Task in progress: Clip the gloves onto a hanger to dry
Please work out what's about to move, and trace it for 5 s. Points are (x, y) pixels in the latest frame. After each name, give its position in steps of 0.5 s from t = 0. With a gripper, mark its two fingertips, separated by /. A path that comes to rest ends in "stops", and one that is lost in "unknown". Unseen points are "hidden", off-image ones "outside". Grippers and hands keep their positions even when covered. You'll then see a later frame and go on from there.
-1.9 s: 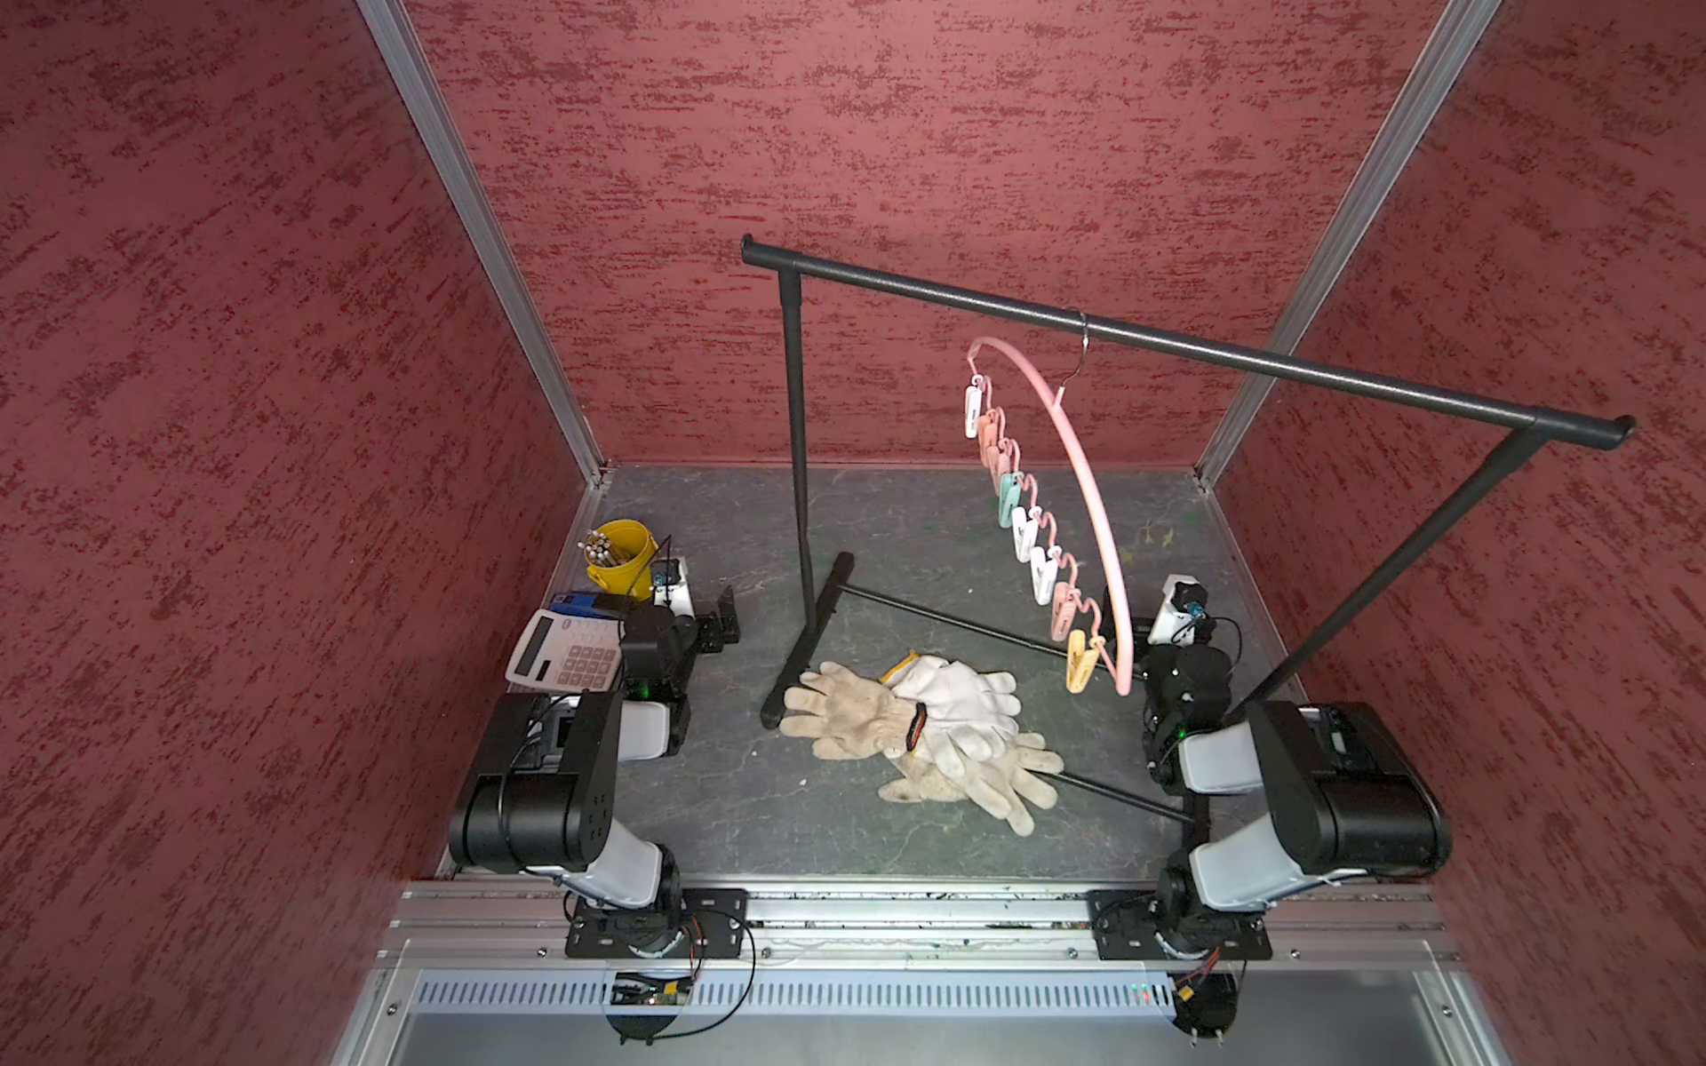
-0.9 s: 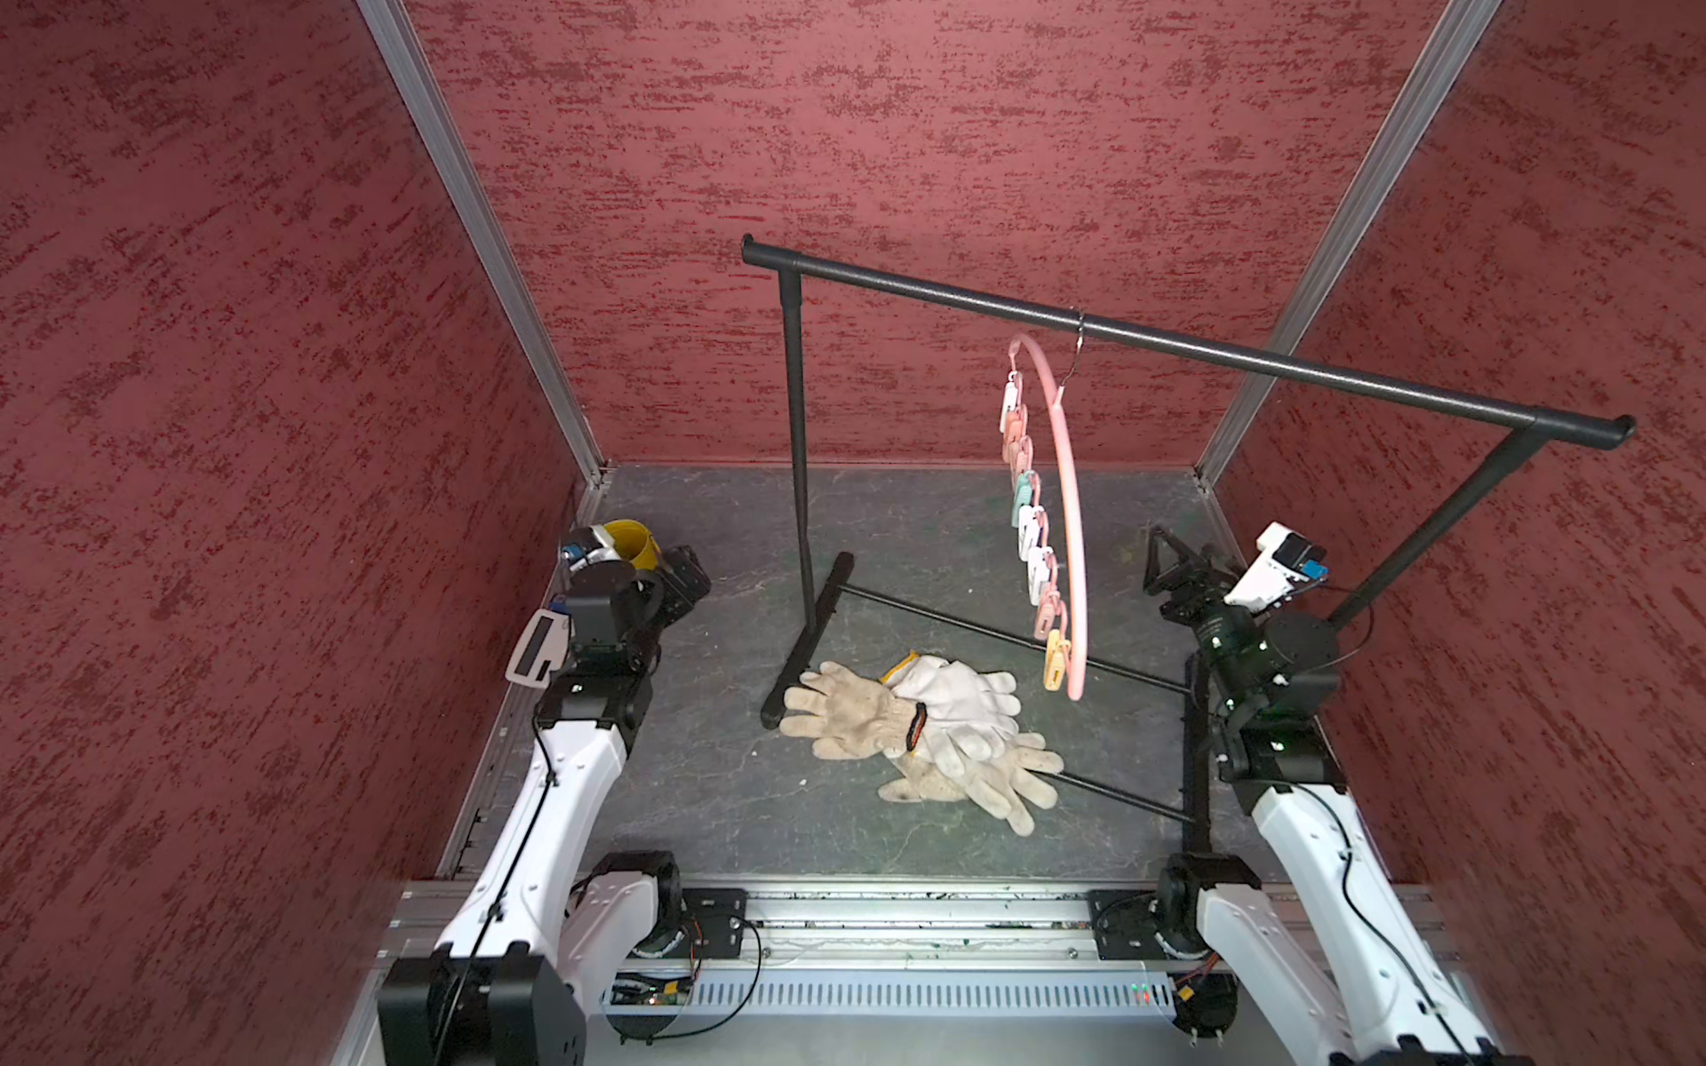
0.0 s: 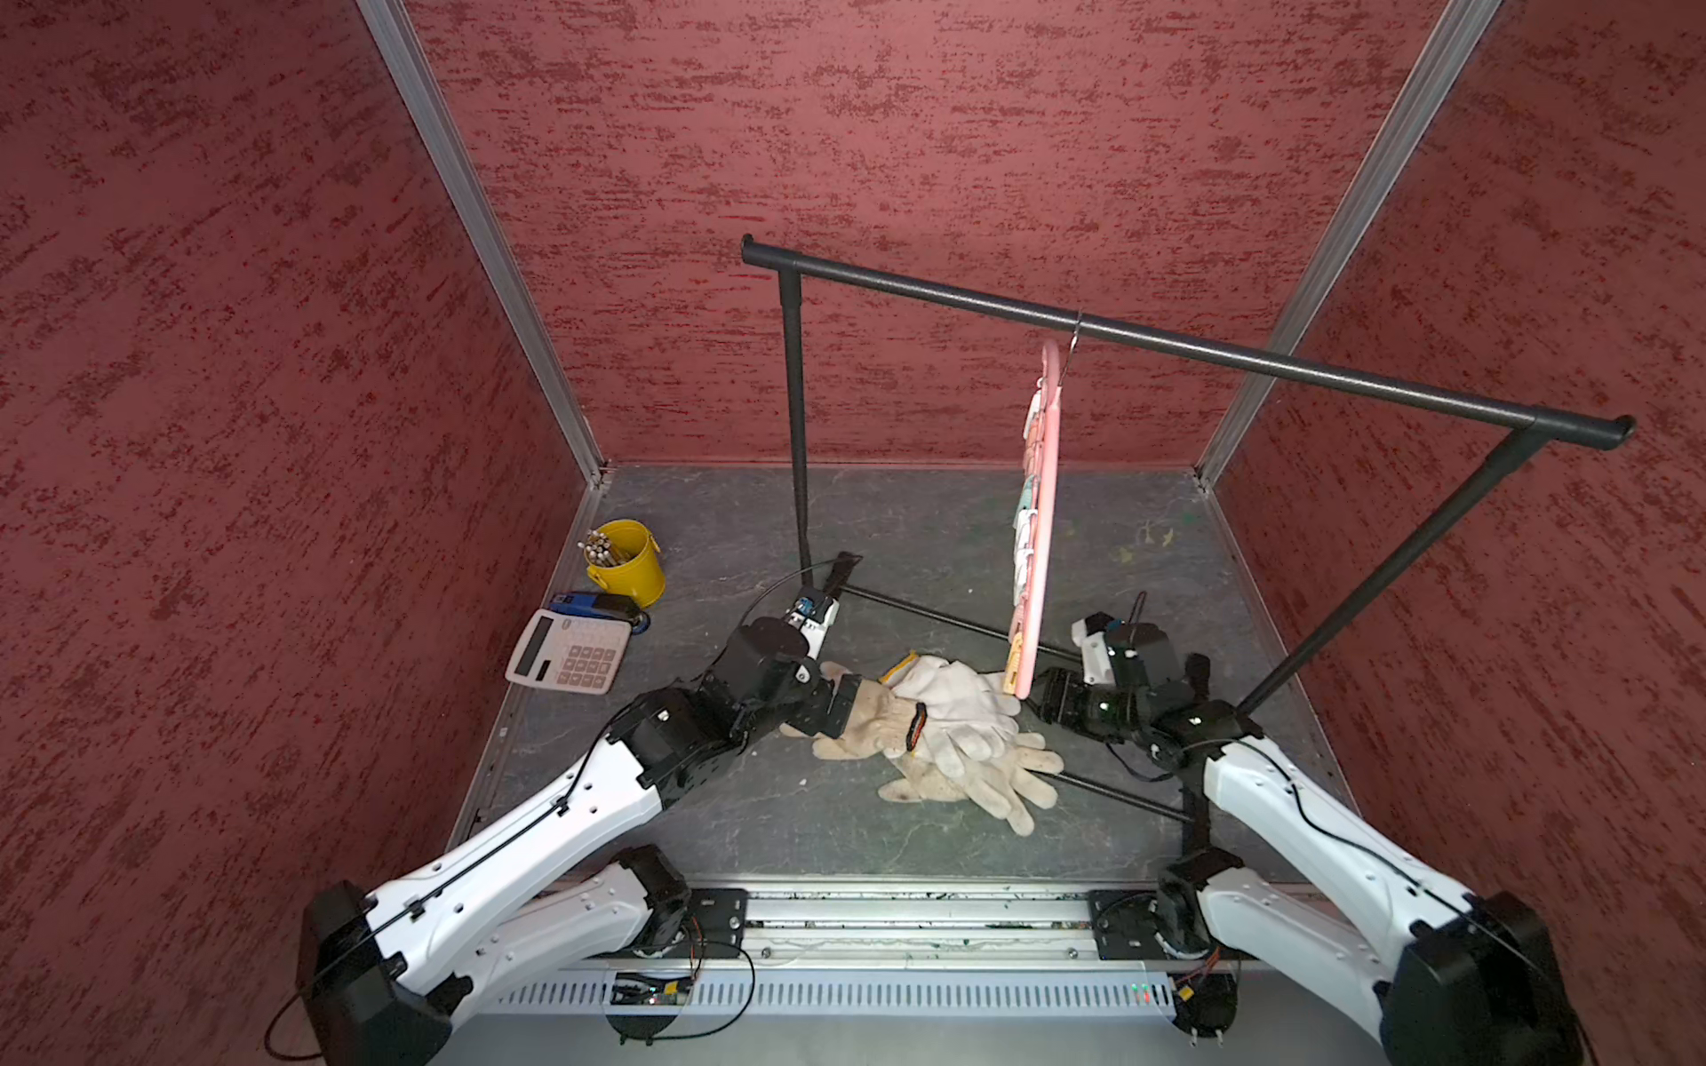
pink clip hanger: (1037, 506) (1025, 503) (1020, 500) (1016, 498) (1014, 495) stops
beige glove with dark cuff: (853, 712) (853, 712) (853, 712) (853, 712) (858, 705) (884, 682) (899, 689) (894, 684) (893, 684) (876, 692) (843, 706)
robot's left gripper: (794, 647)/(858, 680) (815, 673)/(876, 710) (792, 673)/(855, 709) (788, 672)/(851, 710) (791, 674)/(842, 707) (854, 688)/(888, 742) (889, 691)/(925, 734) (882, 677)/(908, 701) (876, 670)/(903, 692) (902, 673)/(905, 676) (891, 679)/(893, 680)
robot's right gripper: (1018, 690)/(1048, 702) (948, 697)/(976, 702) (900, 719)/(925, 722) (902, 712)/(928, 716) (905, 713)/(913, 714) (916, 664)/(918, 665) (911, 661)/(912, 662) (903, 651)/(903, 652) (905, 655)/(906, 657) (903, 655)/(904, 656) (920, 644)/(927, 665)

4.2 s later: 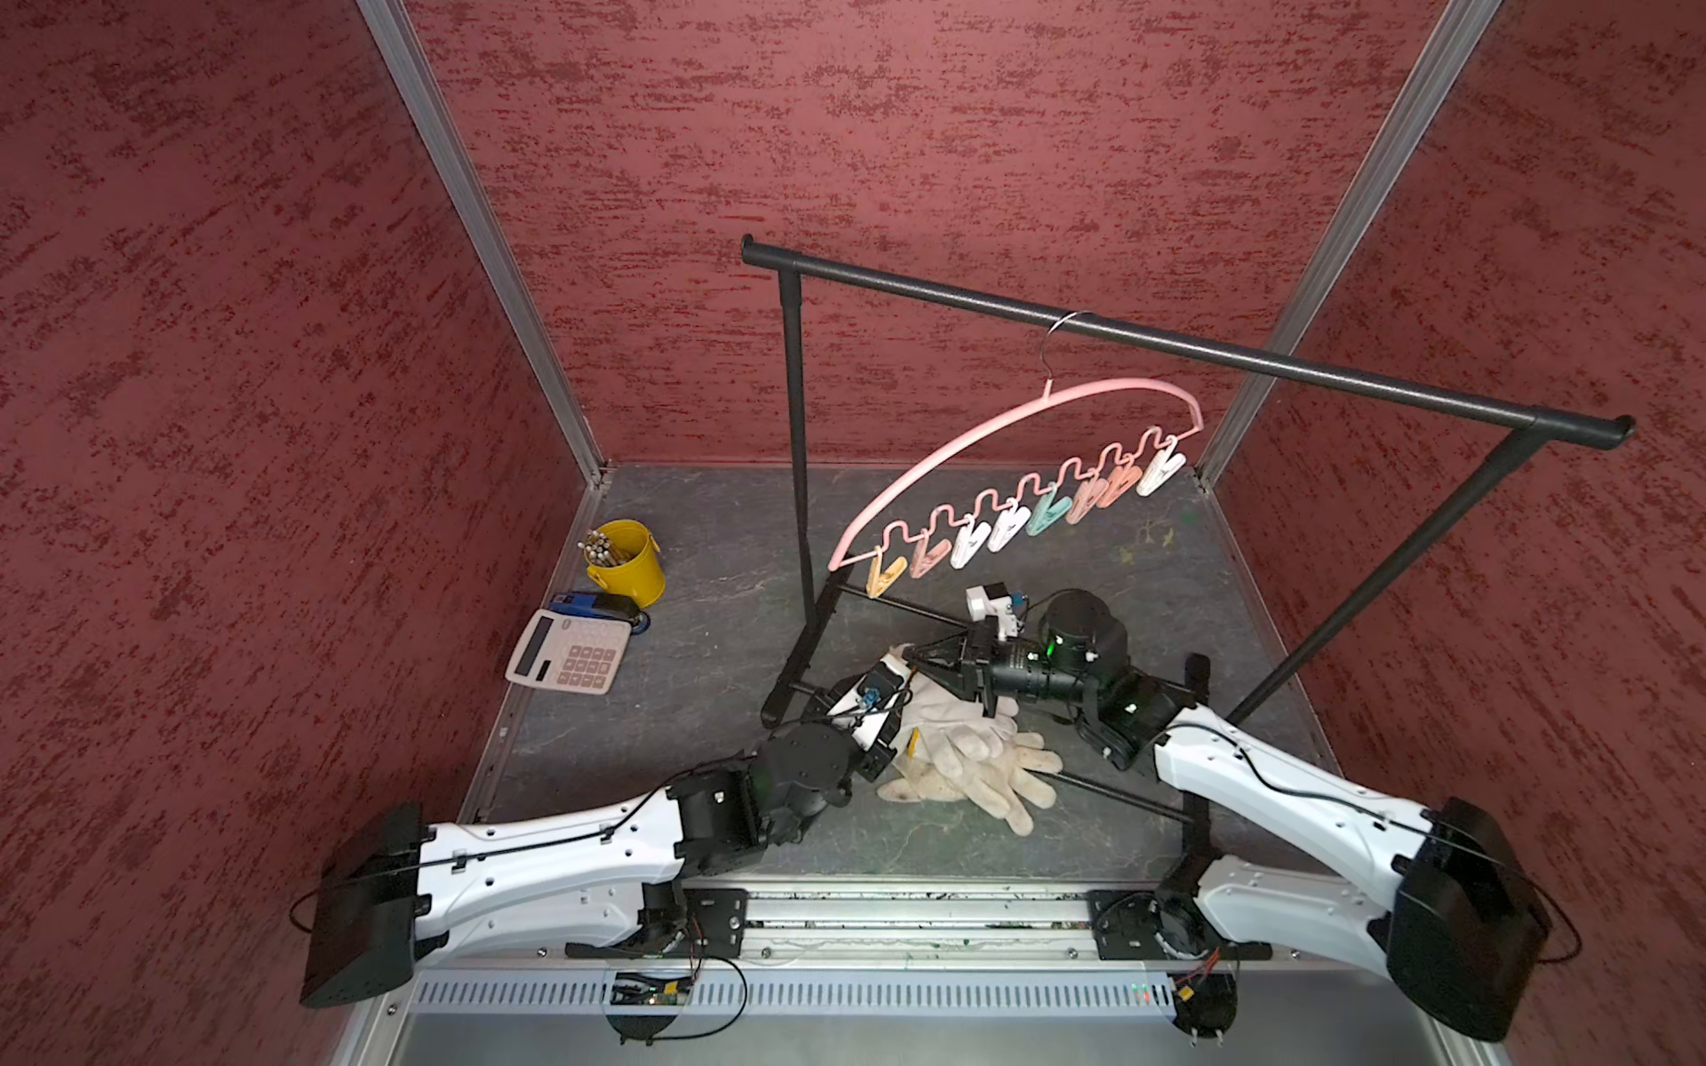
beige glove with dark cuff: (893, 685) (860, 699) (828, 712) (814, 700) (852, 659) (921, 577) (976, 525) (1035, 489) (1066, 470) (1076, 464) (1083, 464)
robot's left gripper: (883, 669)/(906, 688) (904, 676)/(905, 677) (858, 662)/(859, 663) (828, 649)/(829, 650) (875, 599)/(876, 599) (931, 533)/(932, 533) (991, 477)/(991, 477) (1058, 450)/(1059, 450) (1076, 417)/(1077, 417) (1096, 415)/(1097, 416) (1098, 417)/(1099, 417)
robot's right gripper: (905, 656)/(905, 658) (903, 653)/(905, 659) (959, 653)/(970, 674) (1058, 655)/(1070, 666) (1070, 613)/(1087, 621) (1080, 560)/(1100, 574) (1086, 525)/(1105, 543) (1105, 502)/(1124, 520) (1117, 469)/(1137, 488) (1114, 439)/(1135, 460) (1117, 423)/(1139, 444)

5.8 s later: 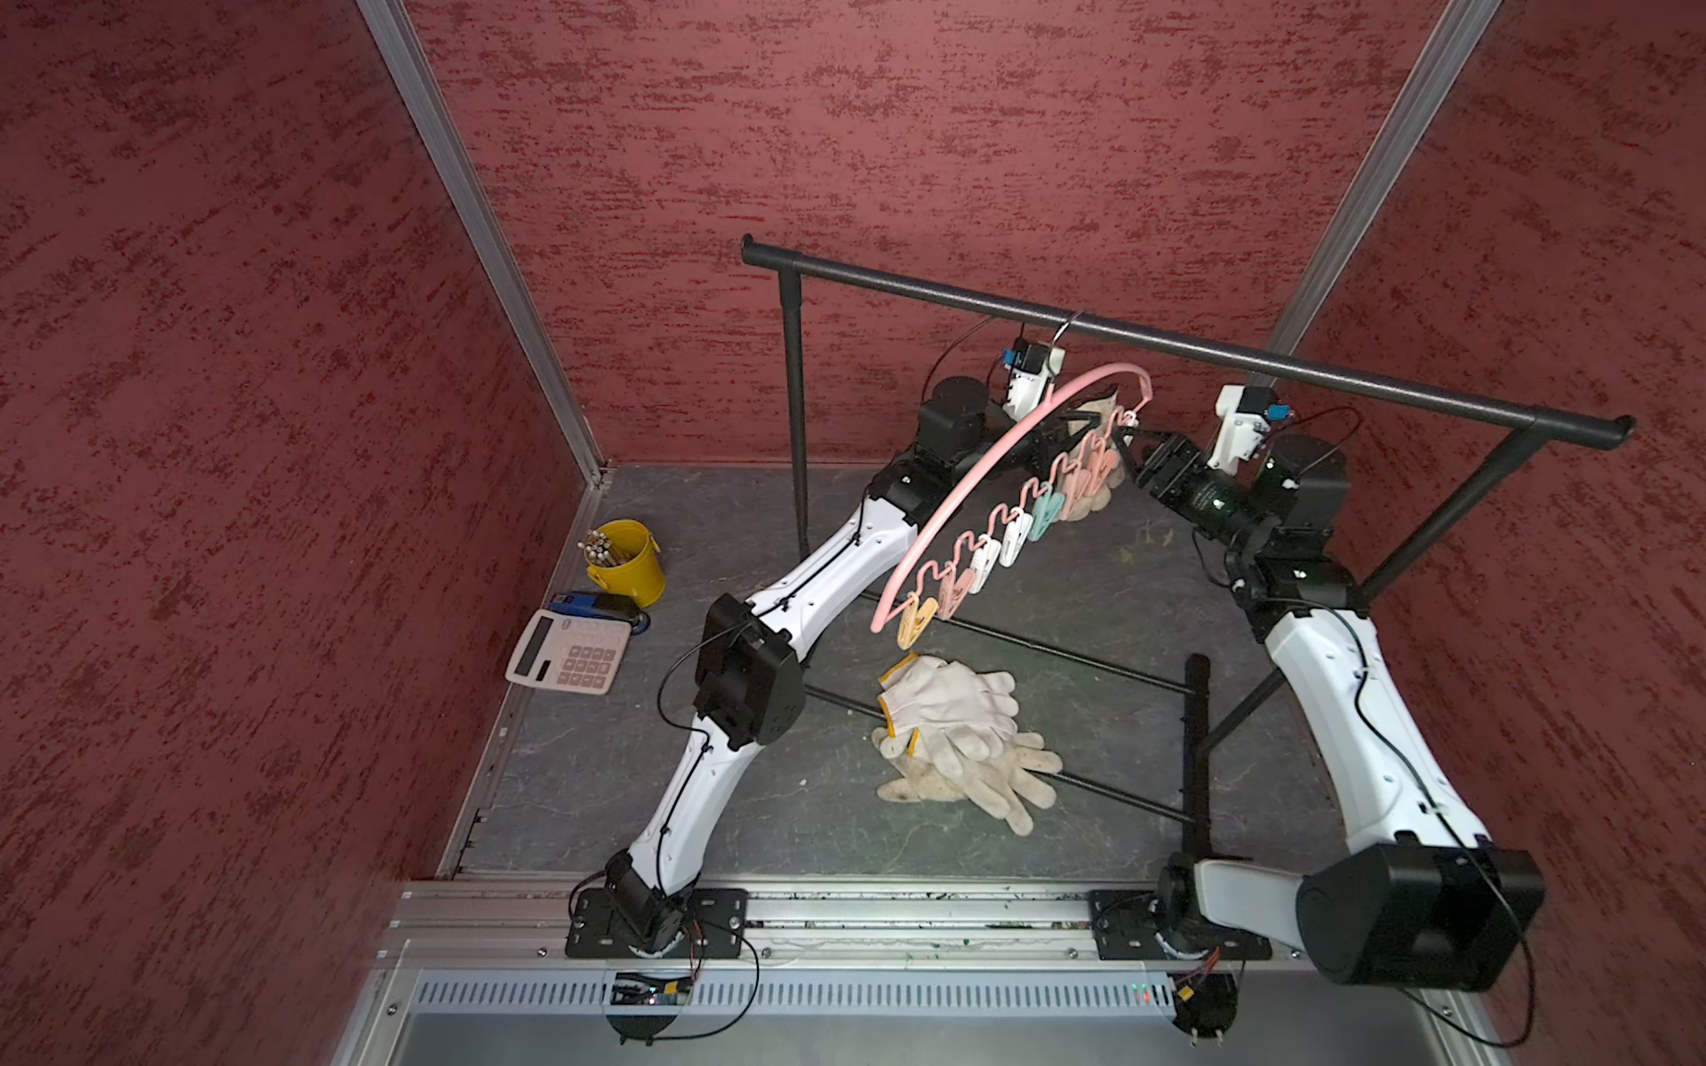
robot's left gripper: (1099, 417)/(1100, 417) (1104, 418)/(1105, 418) (1105, 418)/(1105, 419) (1105, 419)/(1105, 419) (1105, 420)/(1106, 421) (1104, 419)/(1105, 420) (1104, 418)/(1105, 419) (1094, 451)/(1094, 452) (1101, 457)/(1102, 458) (1100, 409)/(1101, 410) (1131, 423)/(1132, 424)
robot's right gripper: (1122, 429)/(1146, 447) (1117, 428)/(1139, 442) (1123, 424)/(1144, 435) (1126, 414)/(1146, 424) (1118, 415)/(1141, 426) (1124, 412)/(1141, 419) (1129, 412)/(1142, 417) (1136, 410)/(1145, 413) (1136, 416)/(1146, 419) (1135, 425)/(1149, 428) (1135, 435)/(1157, 440)

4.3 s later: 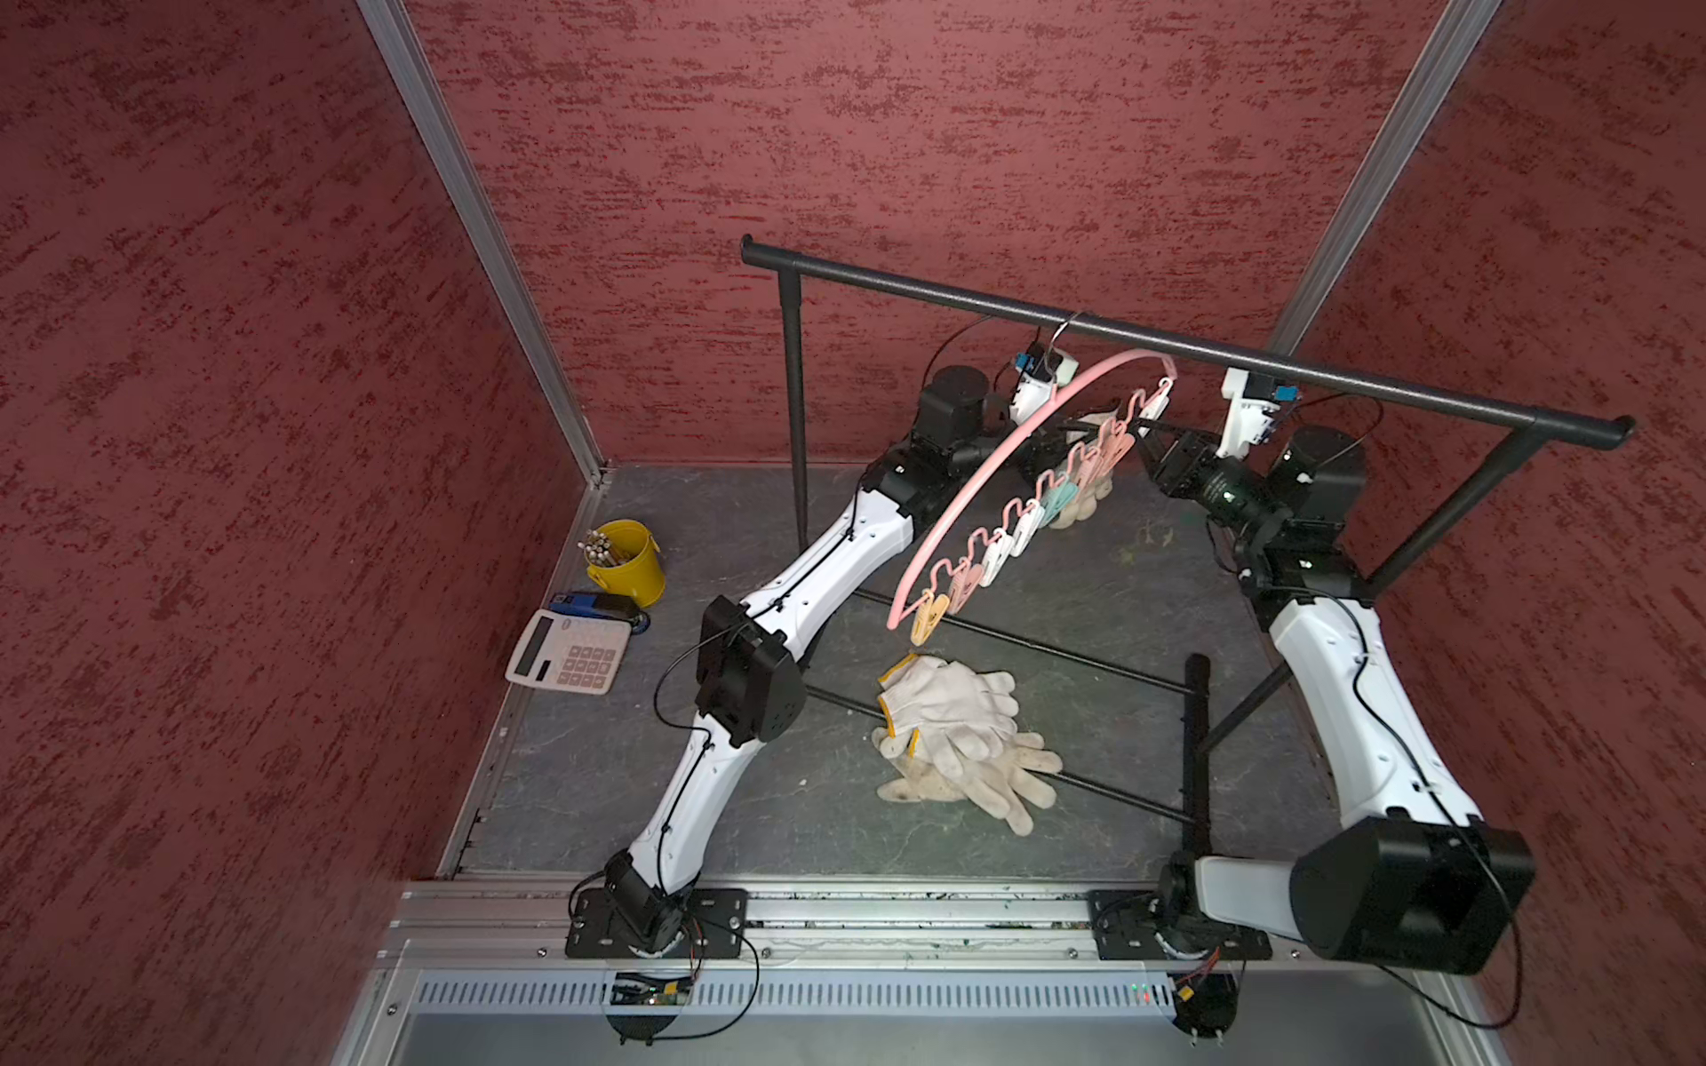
beige glove with dark cuff: (1082, 472) (1095, 473) (1107, 474) (1112, 474) (1117, 473) (1122, 470) stops
robot's left gripper: (1098, 430)/(1099, 431) (1114, 417)/(1115, 418) (1140, 428)/(1141, 429) (1142, 430)/(1143, 431) (1141, 429)/(1142, 430) (1138, 427)/(1139, 428) (1138, 425)/(1139, 425) stops
robot's right gripper: (1137, 420)/(1150, 423) (1133, 434)/(1151, 438) (1139, 434)/(1161, 440) (1147, 434)/(1170, 440) (1154, 434)/(1172, 439) (1156, 434)/(1184, 441) (1181, 464)/(1217, 480) (1177, 459)/(1211, 478) (1182, 428)/(1221, 438) (1168, 433)/(1206, 436) (1178, 439)/(1220, 438)

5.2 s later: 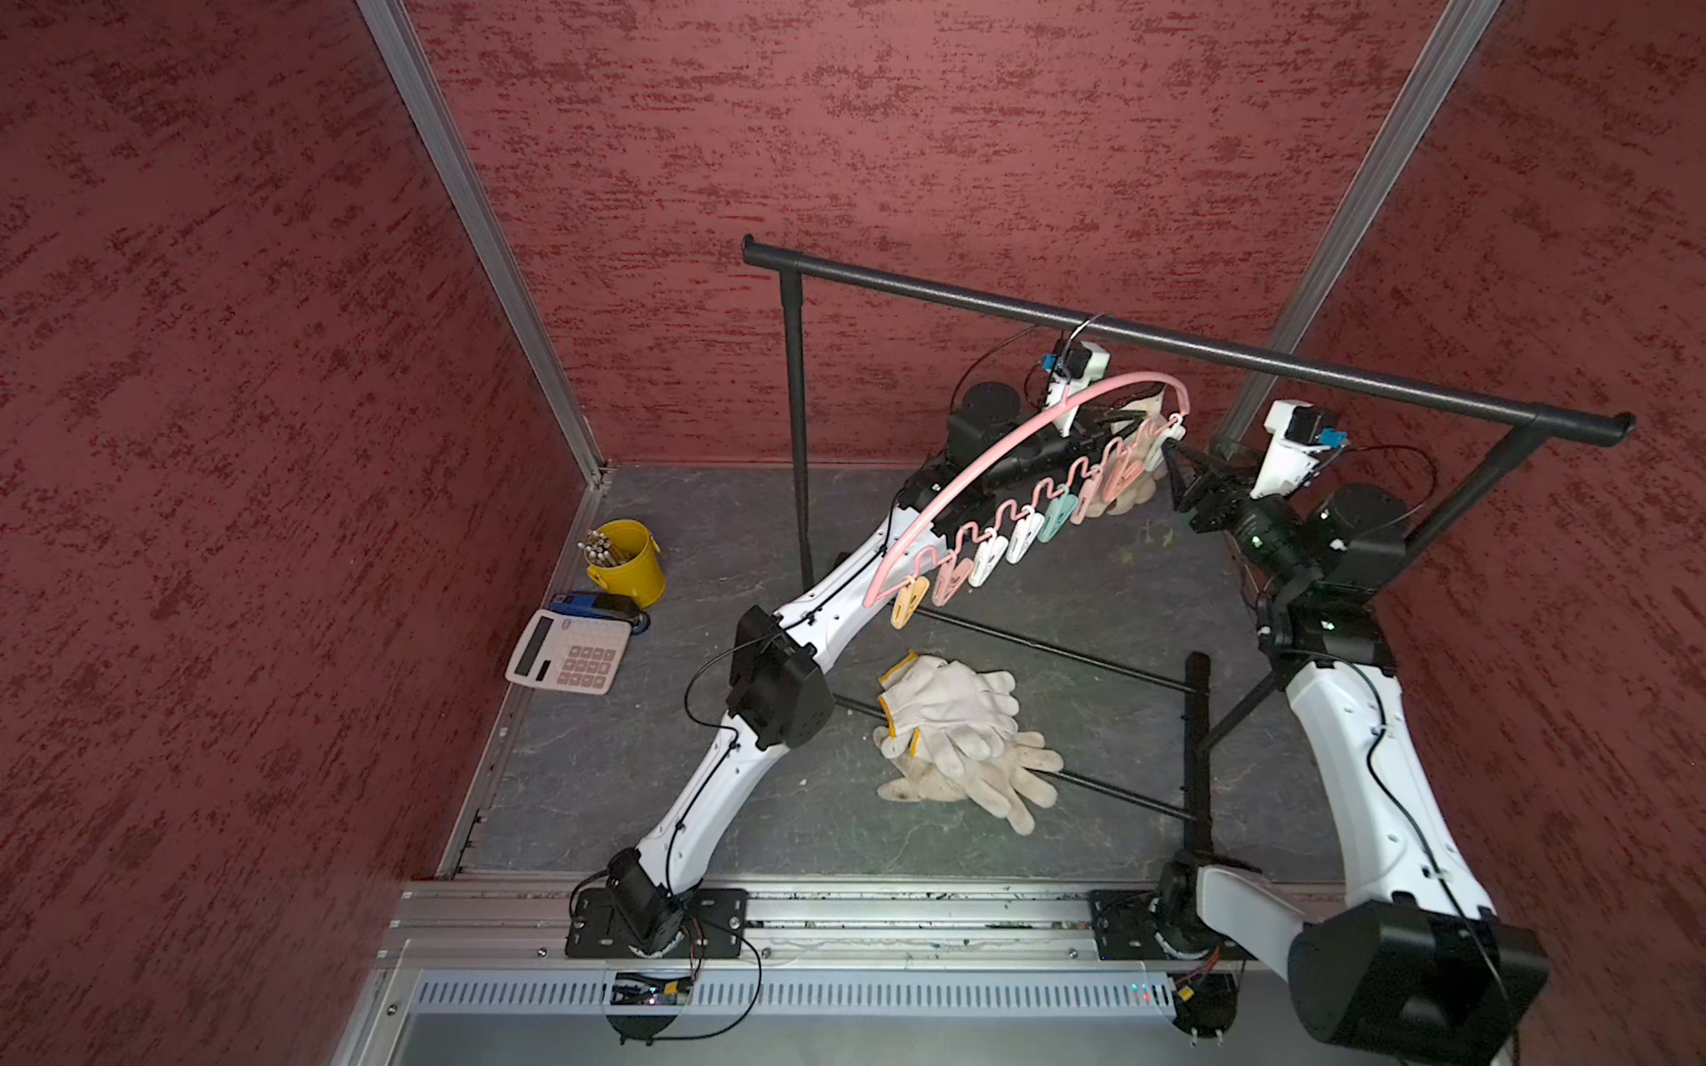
beige glove with dark cuff: (1125, 458) (1126, 458) (1127, 458) (1127, 469) (1122, 504) (1123, 523) (1124, 542) (1127, 553) (1130, 546) (1127, 554) (1125, 563)
robot's left gripper: (1145, 414)/(1146, 415) (1145, 414)/(1146, 415) (1145, 415)/(1146, 416) (1142, 426)/(1143, 427) (1146, 456)/(1147, 457) (1149, 501)/(1150, 502) (1145, 528)/(1145, 529) (1152, 518)/(1152, 519) (1153, 504)/(1153, 505) (1146, 514)/(1146, 515) (1150, 528)/(1150, 529)
robot's right gripper: (1172, 440)/(1213, 438) (1163, 439)/(1198, 437) (1170, 429)/(1197, 426) (1178, 428)/(1193, 426) (1180, 427)/(1191, 425) (1178, 427)/(1188, 426) (1176, 431)/(1186, 429) (1172, 442)/(1182, 441) (1171, 445)/(1180, 443) (1160, 451)/(1168, 450) (1158, 454)/(1165, 453)

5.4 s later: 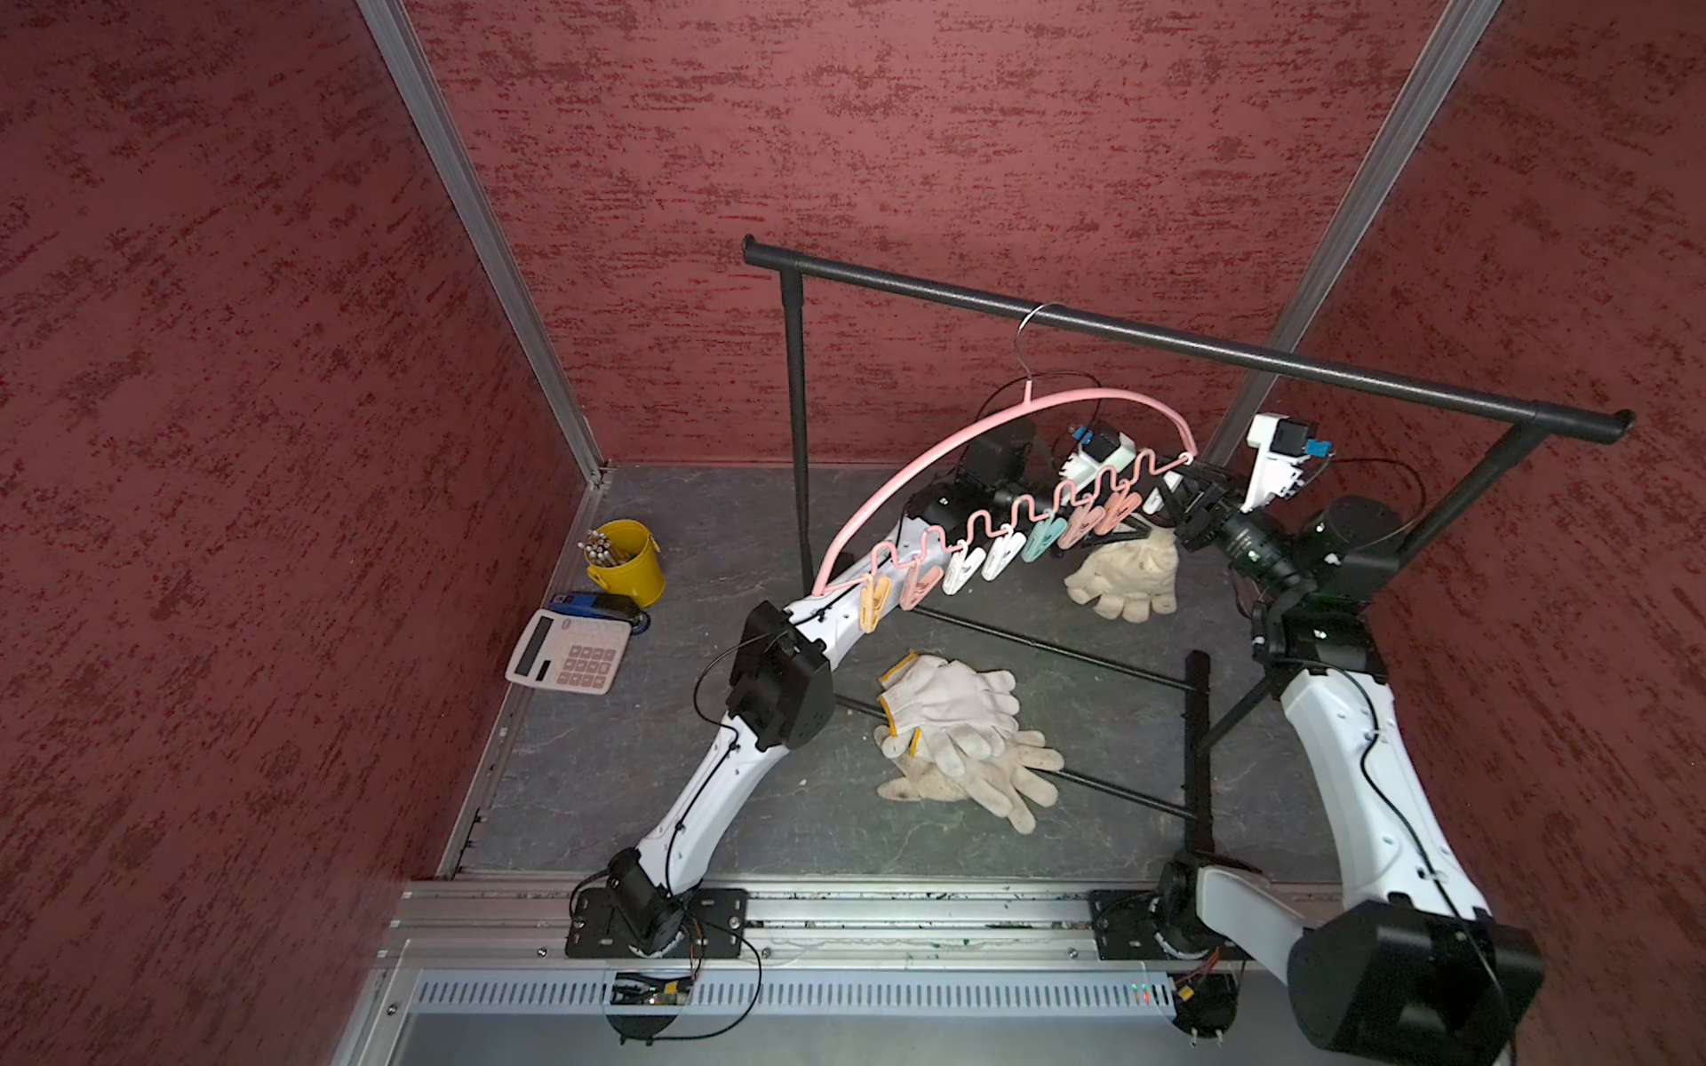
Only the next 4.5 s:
pink clip hanger: (1005, 493) (1005, 496) (996, 496) (983, 497) (979, 499) (1012, 499) (1045, 500) (1066, 503) (1040, 513) (1013, 524)
beige glove with dark cuff: (1125, 568) (1122, 570) (1103, 550) (1074, 520) (1040, 499) (988, 514) (937, 529) (906, 539) (957, 530) (1008, 521)
robot's left gripper: (1150, 530)/(1150, 531) (1148, 529)/(1148, 530) (1145, 516)/(1147, 523) (1080, 499)/(1104, 523) (961, 463)/(1025, 491) (858, 517)/(925, 519) (840, 572)/(905, 579) (786, 641)/(861, 645) (736, 681)/(807, 668) (731, 703)/(799, 688)
robot's right gripper: (1158, 457)/(1166, 455) (1158, 463)/(1166, 462) (1153, 463)/(1176, 460) (1156, 469)/(1195, 465) (1163, 478)/(1189, 486) (1147, 532)/(1161, 542) (1089, 626)/(1104, 639) (1044, 684)/(1060, 699) (1001, 696)/(1020, 706) (982, 693)/(1009, 690)

